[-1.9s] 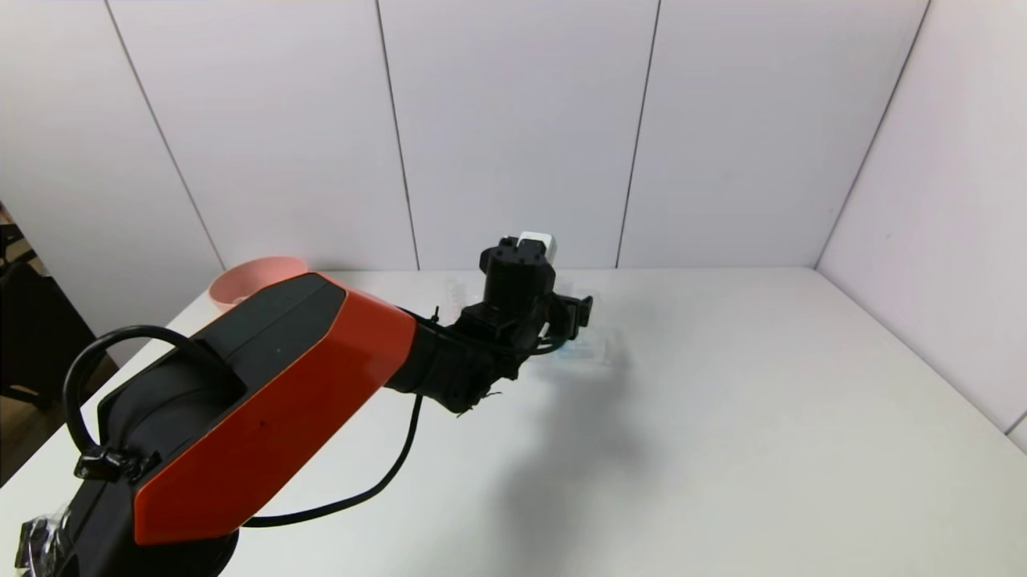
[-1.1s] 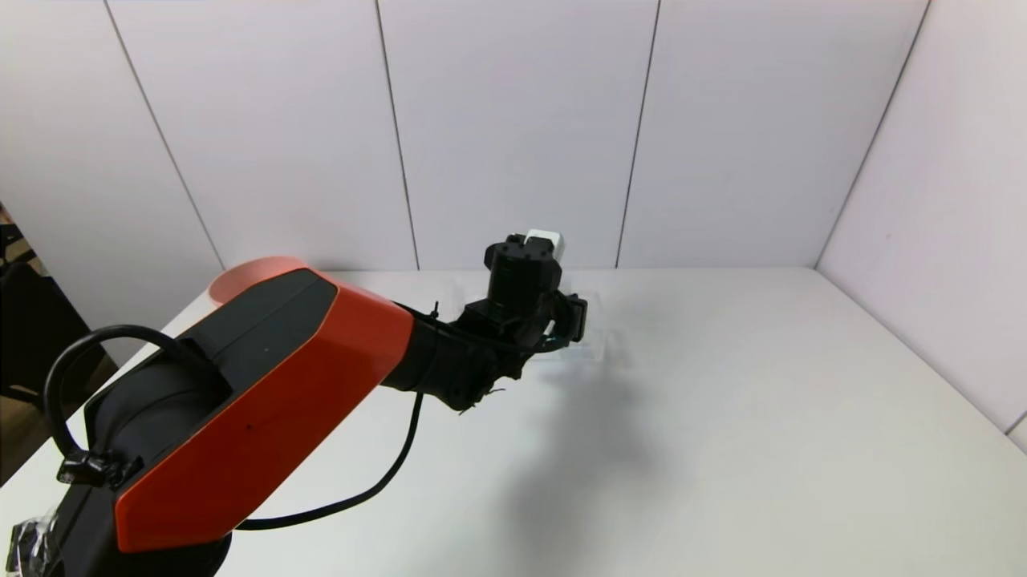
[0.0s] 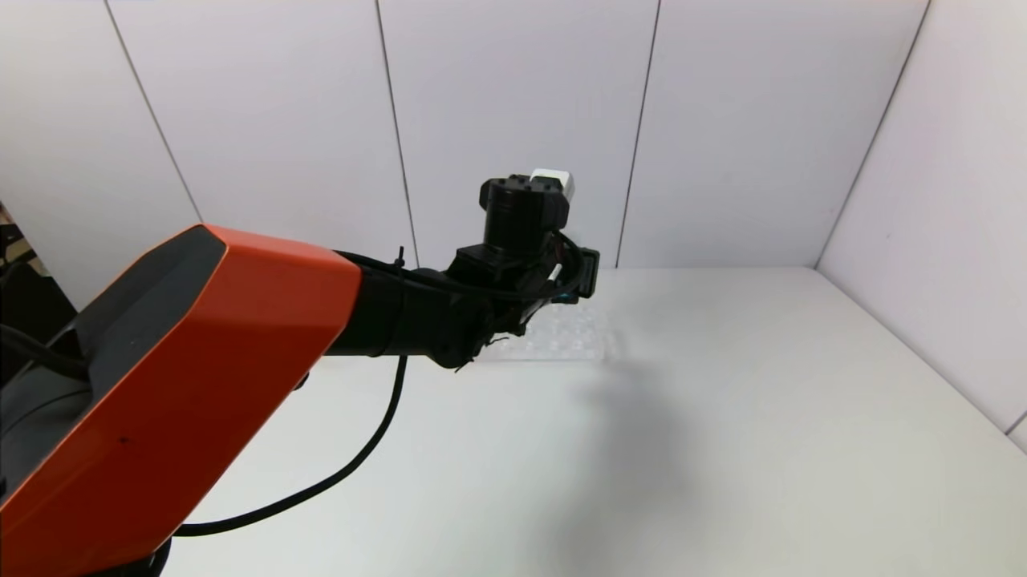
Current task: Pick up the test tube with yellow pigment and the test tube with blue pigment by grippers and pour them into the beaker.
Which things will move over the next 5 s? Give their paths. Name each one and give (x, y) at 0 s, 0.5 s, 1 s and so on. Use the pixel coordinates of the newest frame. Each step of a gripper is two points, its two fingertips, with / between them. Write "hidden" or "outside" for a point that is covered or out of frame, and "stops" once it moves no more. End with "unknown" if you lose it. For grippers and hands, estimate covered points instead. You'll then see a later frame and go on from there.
test tube with blue pigment: (565, 263) (446, 233) (326, 204) (214, 176) (196, 178) (178, 179) (176, 193) (180, 245) (184, 280) (197, 273) (218, 264)
robot's left gripper: (563, 245)/(579, 248) (524, 204)/(541, 206) (365, 154)/(383, 153) (192, 152)/(210, 149) (139, 153)/(157, 150) (155, 164)/(172, 161) (176, 162)/(190, 163) (186, 240)/(196, 246) (192, 270)/(198, 280) (211, 260)/(214, 273) (234, 256)/(235, 270)

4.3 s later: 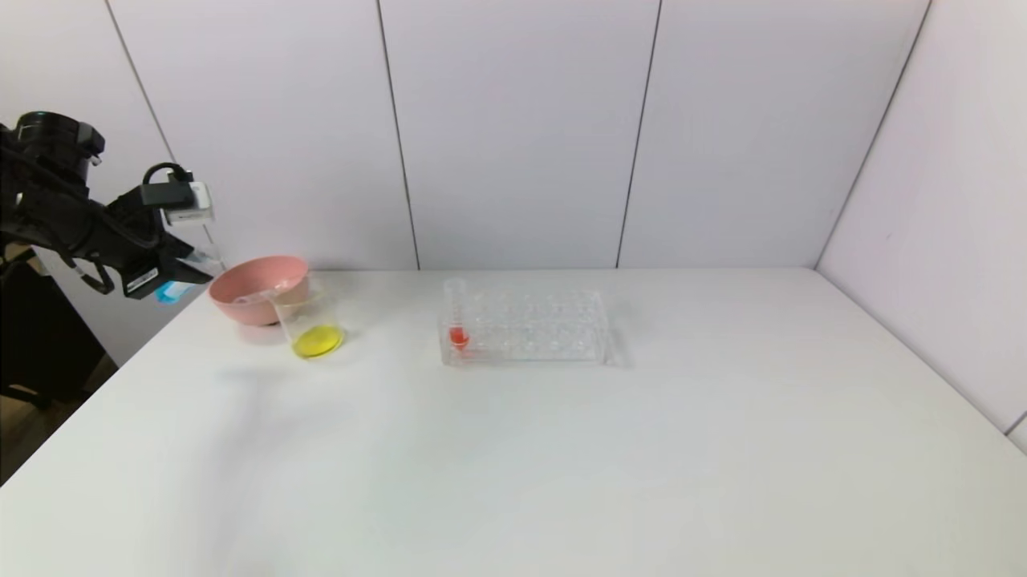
test tube with blue pigment: (189, 277) (213, 265) (226, 263) (234, 261) (236, 261) (239, 259) (241, 258) (243, 254) (246, 253) (251, 253) (257, 253)
robot's left gripper: (201, 262)/(205, 275) (230, 253)/(231, 267) (242, 258)/(242, 272) (249, 258)/(249, 272) (249, 262)/(249, 276) (252, 260)/(251, 274) (251, 257)/(249, 271) (254, 251)/(251, 266) stops

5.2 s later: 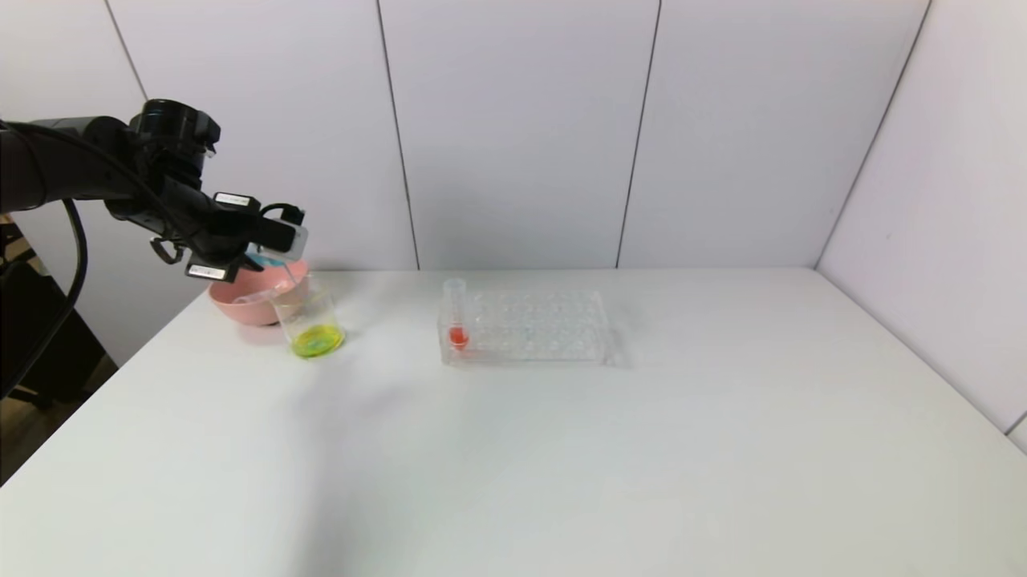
test tube with blue pigment: (260, 253) (261, 253) (262, 253) (263, 253) (262, 252) (263, 252) (264, 252) (265, 252) (265, 251) (258, 246) (241, 222)
robot's left gripper: (263, 249)/(259, 263) (263, 249)/(259, 263) (265, 248)/(261, 262) (265, 248)/(260, 262) (265, 248)/(260, 262) (265, 247)/(260, 261) (264, 245)/(258, 260) (264, 245)/(258, 259) (264, 245)/(258, 259) (258, 242)/(255, 256) (251, 222)/(259, 233)

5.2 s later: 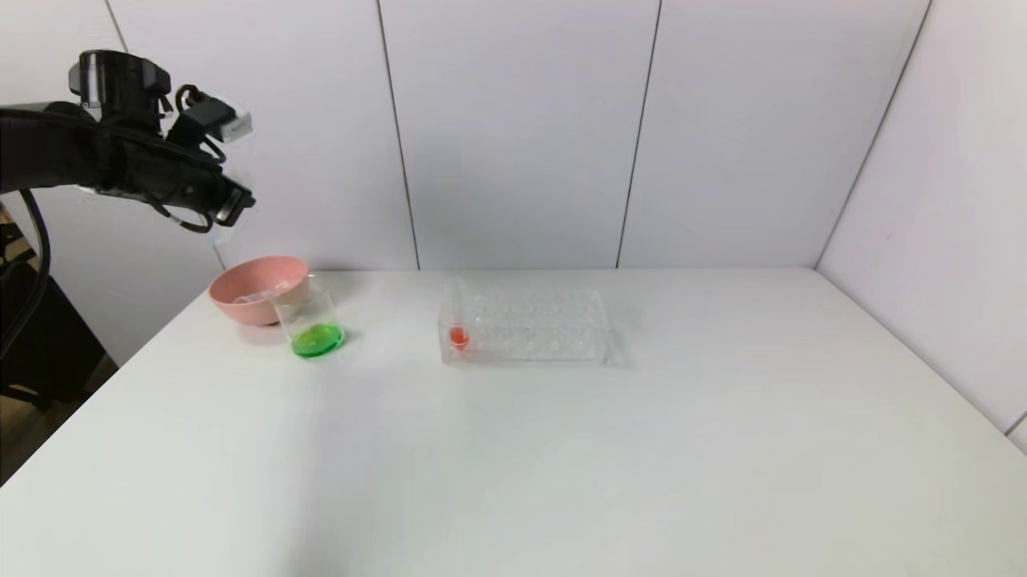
test tube with blue pigment: (233, 208) (237, 222) (242, 236) (248, 251) (258, 279) (268, 279) stops
robot's left gripper: (237, 195)/(250, 203) (224, 188)/(240, 190) (224, 217)/(240, 217) (234, 227)/(249, 226) (226, 235)/(273, 232) (208, 226)/(272, 221) (122, 193)/(203, 185) outside/(30, 229) outside outside outside

